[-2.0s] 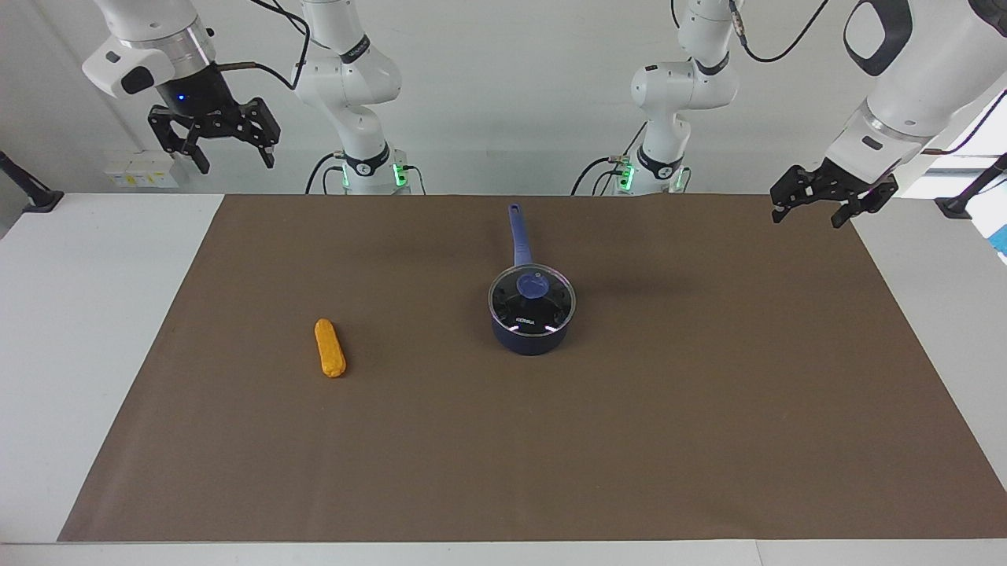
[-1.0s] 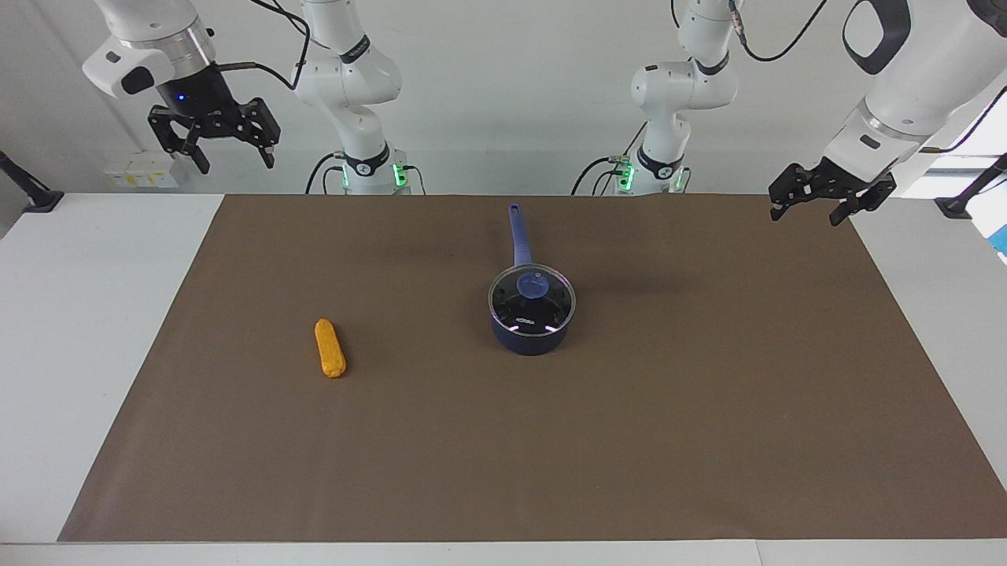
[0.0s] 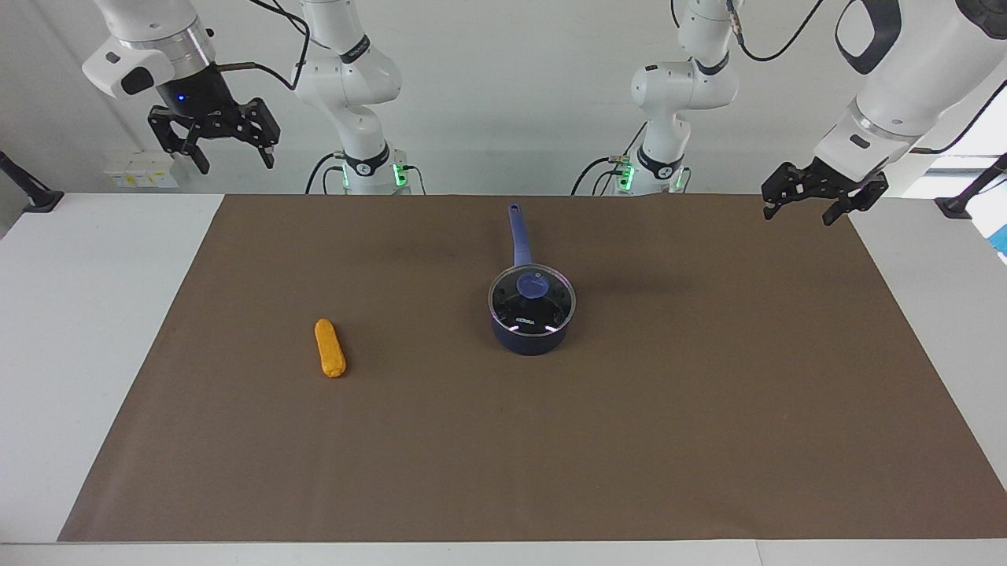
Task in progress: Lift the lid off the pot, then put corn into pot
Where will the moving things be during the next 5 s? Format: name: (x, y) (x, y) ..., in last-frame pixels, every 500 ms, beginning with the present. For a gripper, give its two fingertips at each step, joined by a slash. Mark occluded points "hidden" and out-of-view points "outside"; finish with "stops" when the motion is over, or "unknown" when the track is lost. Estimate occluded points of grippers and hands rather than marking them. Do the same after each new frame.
robot's left gripper: (771, 215)/(826, 219) (765, 214)/(821, 220) (723, 215)/(778, 221) (651, 234)/(703, 235) (566, 265)/(615, 262) (522, 285)/(567, 281) (513, 295)/(557, 291) (515, 296)/(558, 292) (514, 293)/(551, 289) (516, 289)/(547, 286) (517, 285)/(548, 281)
robot's right gripper: (208, 169)/(268, 164) (208, 169)/(268, 164) (208, 169)/(268, 164) (207, 169)/(267, 164) (209, 178)/(268, 174) (247, 268)/(300, 262) (279, 342)/(327, 330) (306, 352)/(350, 338) (319, 349)/(342, 341) stops

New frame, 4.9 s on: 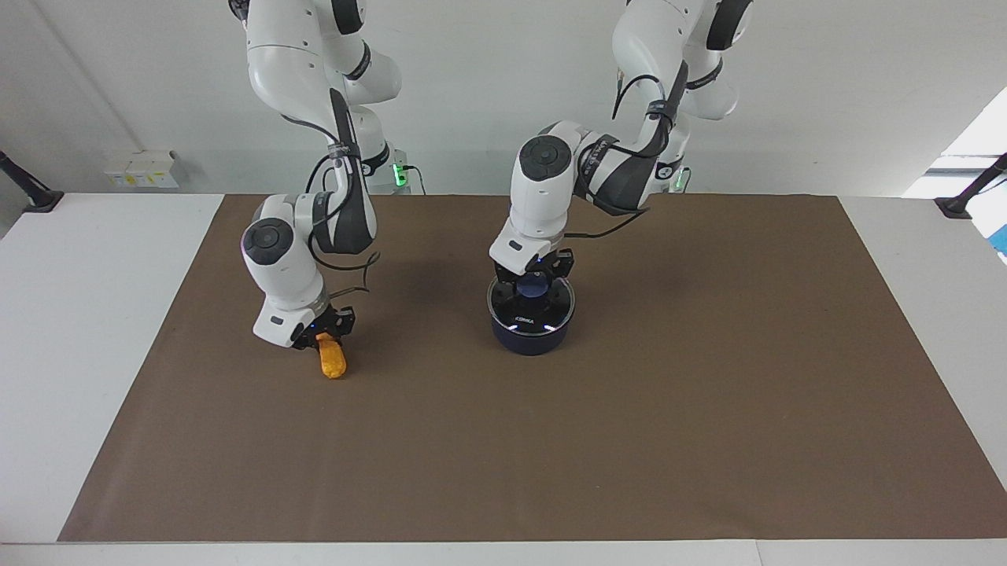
yellow corn cob: (330, 351) (312, 333) (308, 282) (382, 275) (454, 277) (514, 293) (535, 306) (532, 310) (529, 310) (537, 311) (546, 313)
glass lid with blue knob: (532, 299) (543, 291) (612, 282) (691, 275) (749, 259) (766, 257) (756, 279) (738, 295) (730, 299) stops
robot's left gripper: (516, 288)/(546, 285) (528, 277)/(560, 273) (595, 266)/(630, 264) (683, 261)/(720, 262) (746, 237)/(784, 240) (761, 236)/(796, 240) (749, 267)/(780, 271) (727, 284)/(755, 288) (720, 284)/(760, 292) (736, 287)/(780, 291) (744, 273)/(793, 277)
robot's right gripper: (320, 349)/(338, 343) (302, 329)/(321, 323) (291, 271)/(311, 266) (357, 262)/(377, 260) (450, 273)/(470, 272) (516, 291)/(535, 290) (529, 305)/(547, 303) (521, 306)/(539, 305) (519, 307)/(536, 305) (505, 306)/(546, 304) (424, 288)/(473, 289)

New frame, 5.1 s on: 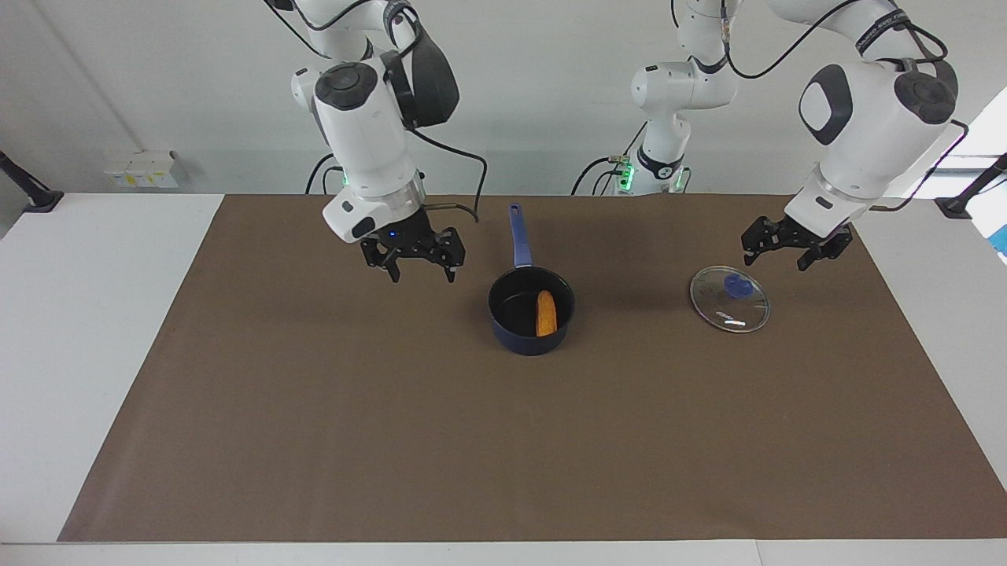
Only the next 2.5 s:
robot's left gripper: (751, 262)/(800, 266) (768, 221)/(821, 226) (773, 212)/(827, 216) (776, 209)/(831, 213) stops
robot's right gripper: (400, 279)/(450, 279) (336, 250)/(389, 247) (282, 220)/(337, 215) (236, 193)/(293, 189) (211, 155)/(271, 153) (207, 156)/(268, 155)

